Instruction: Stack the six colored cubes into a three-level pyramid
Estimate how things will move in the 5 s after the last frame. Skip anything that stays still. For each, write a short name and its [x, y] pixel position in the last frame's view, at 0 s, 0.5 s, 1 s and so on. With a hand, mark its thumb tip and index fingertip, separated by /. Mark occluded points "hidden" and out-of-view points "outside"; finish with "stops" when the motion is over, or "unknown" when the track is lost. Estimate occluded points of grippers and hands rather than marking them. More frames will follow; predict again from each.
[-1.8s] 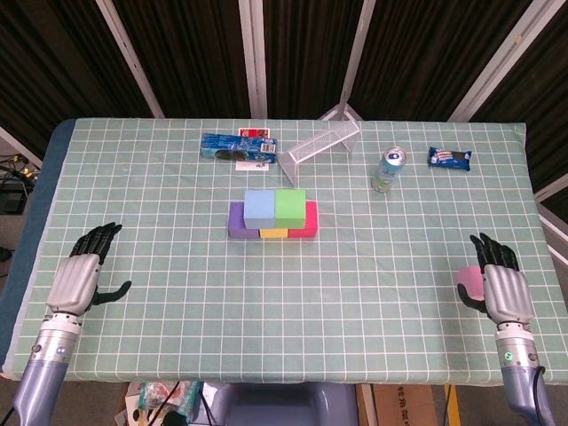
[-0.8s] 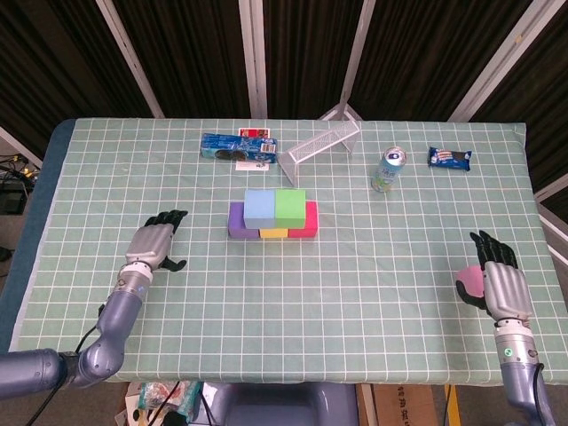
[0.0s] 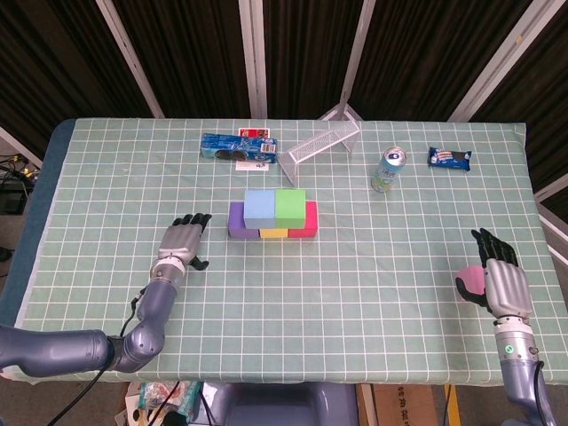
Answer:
left hand: [207, 263]/[210, 216] [212, 264]/[216, 218] [217, 265]/[221, 219] [221, 265]/[225, 219] [224, 265]/[228, 220] [227, 265]/[230, 219] [221, 267]/[226, 220] [205, 273]/[210, 217] [167, 277]/[165, 210] [157, 279]/[151, 209] [156, 281]/[148, 209]
right hand: [458, 279]/[472, 231] [457, 278]/[472, 231] [457, 278]/[472, 231] [457, 278]/[472, 231] [457, 279]/[471, 232] [456, 280]/[470, 232] [456, 281]/[471, 233] [458, 281]/[471, 233] [457, 287]/[468, 237] [470, 301]/[474, 249] [480, 307]/[479, 256]

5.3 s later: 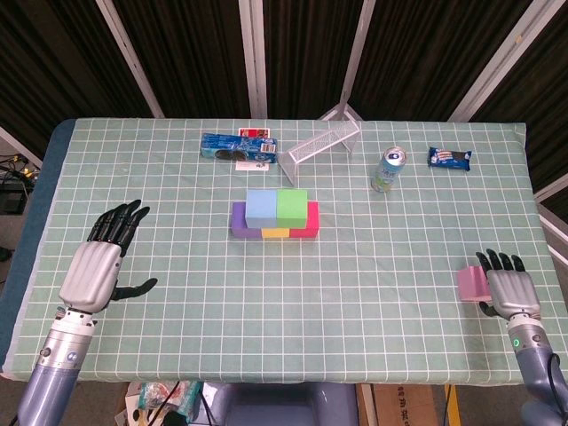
pink cube: [477, 284] [477, 284] [469, 276] [460, 262] [410, 209] [335, 197] [299, 198] [290, 193] [295, 191] [288, 196] [283, 198]
left hand: [156, 280]/[148, 209] [156, 280]/[148, 209] [154, 278]/[145, 206] [153, 275]/[143, 203] [146, 271]/[132, 196] [140, 270]/[126, 194] stops
right hand: [481, 303]/[478, 253] [486, 299]/[485, 251] [475, 293]/[477, 247] [464, 280]/[470, 233] [419, 227]/[417, 175] [342, 213]/[337, 159] [305, 217]/[314, 164] [296, 212]/[307, 159] [300, 210]/[303, 155] [288, 214]/[290, 161] [283, 215]/[288, 163]

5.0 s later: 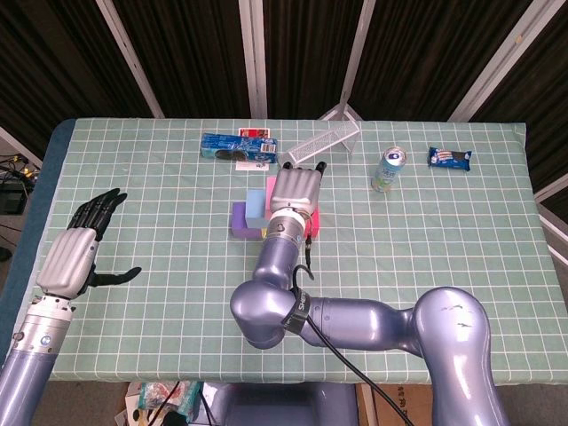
right hand: [283, 215]/[288, 163] [280, 214]/[286, 163] [277, 213]/[280, 162] [279, 211]/[281, 159] [281, 212]/[284, 160] [283, 212]/[286, 160] [282, 213]/[285, 161] [281, 214]/[284, 161] [280, 214]/[282, 159] [279, 215]/[279, 157] [279, 217]/[277, 159]

